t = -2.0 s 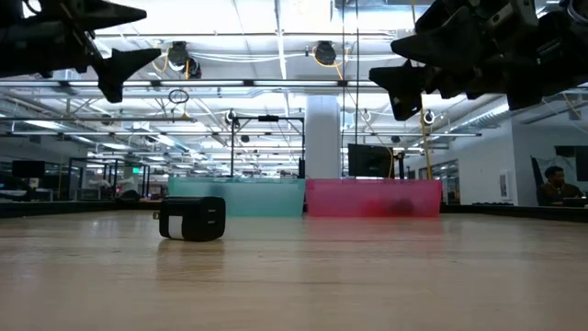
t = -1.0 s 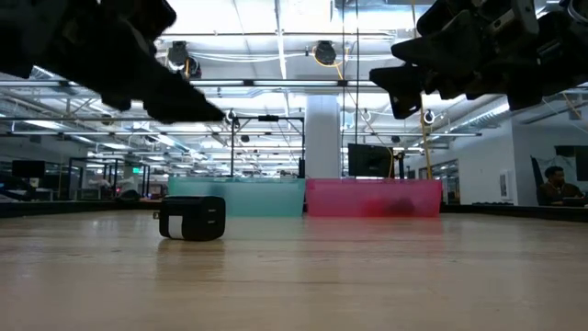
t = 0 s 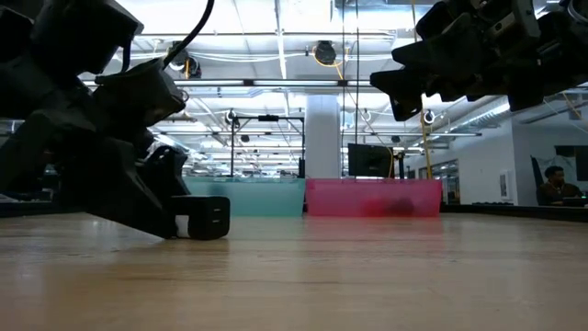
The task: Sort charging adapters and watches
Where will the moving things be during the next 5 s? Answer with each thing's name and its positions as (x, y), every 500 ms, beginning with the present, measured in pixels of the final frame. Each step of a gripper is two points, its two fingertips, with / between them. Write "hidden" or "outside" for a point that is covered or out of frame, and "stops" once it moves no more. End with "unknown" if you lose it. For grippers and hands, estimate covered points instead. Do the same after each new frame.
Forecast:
black charging adapter with white label: (198, 218) (211, 217) (233, 202) (262, 212) (268, 214) (268, 214) (268, 214) (270, 214) (292, 169) (319, 112) (340, 78)
robot's left gripper: (203, 227)/(176, 235) (213, 216)/(195, 221) (222, 205)/(215, 208) (235, 187)/(234, 187) (264, 166)/(271, 161) (269, 176)/(266, 172) (270, 204)/(268, 207) (267, 209)/(265, 212) (272, 186)/(274, 191) (314, 105)/(316, 119) (331, 65)/(335, 78)
robot's right gripper: (389, 56)/(369, 78) (389, 56)/(369, 78) (389, 56)/(369, 78) (379, 67)/(364, 87) (377, 73)/(363, 92) (378, 79)/(365, 98) (378, 79)/(365, 97) (378, 79)/(365, 97) (377, 78)/(364, 98) (356, 95)/(355, 119) (357, 53)/(350, 91)

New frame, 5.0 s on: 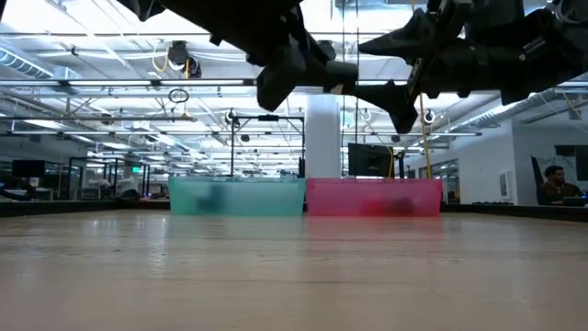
black charging adapter with white label: (340, 78) (349, 71) (351, 70) (351, 83) (351, 97) (351, 106) (363, 131) (386, 177) (387, 199) (390, 206) (390, 206)
robot's left gripper: (331, 65)/(335, 78) (343, 56)/(348, 69) (341, 57)/(350, 69) (298, 37)/(307, 46) (207, 77)/(209, 64) (167, 84)/(163, 66) (152, 83)/(139, 65) stops
robot's right gripper: (357, 53)/(350, 91) (356, 53)/(350, 84) (355, 60)/(351, 79) (354, 79)/(351, 96) (354, 83)/(352, 100) (354, 89)/(352, 105) (353, 124)/(356, 133) (389, 172)/(398, 172) (385, 157)/(401, 159) (418, 113)/(431, 119) (437, 75)/(429, 97)

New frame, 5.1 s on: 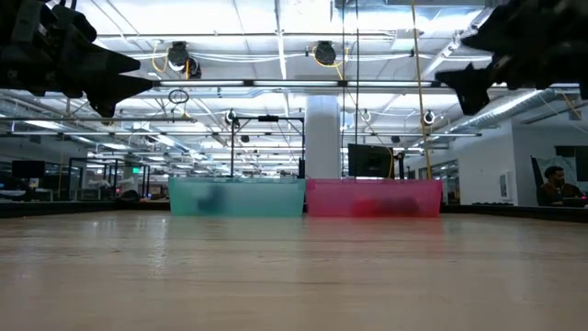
robot's right gripper: (454, 46)/(433, 76) (489, 2)/(456, 40) outside/(468, 34) (490, 14)/(461, 47) (481, 24)/(457, 53) (465, 58)/(451, 80) (466, 69)/(451, 87) (466, 72)/(452, 90) (466, 73)/(452, 90) (471, 71)/(453, 88) (473, 83)/(455, 97)

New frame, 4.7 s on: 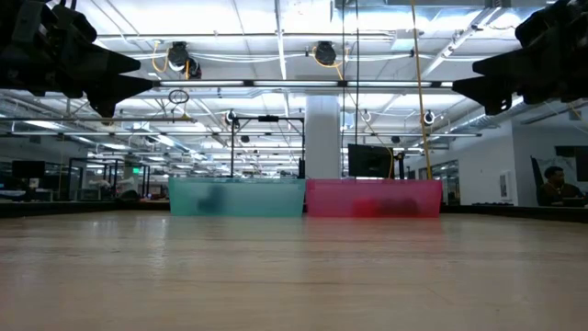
robot's right gripper: (472, 73)/(453, 89) (473, 82)/(455, 97) (471, 69)/(453, 88) (469, 68)/(452, 87) (471, 82)/(453, 98) stops

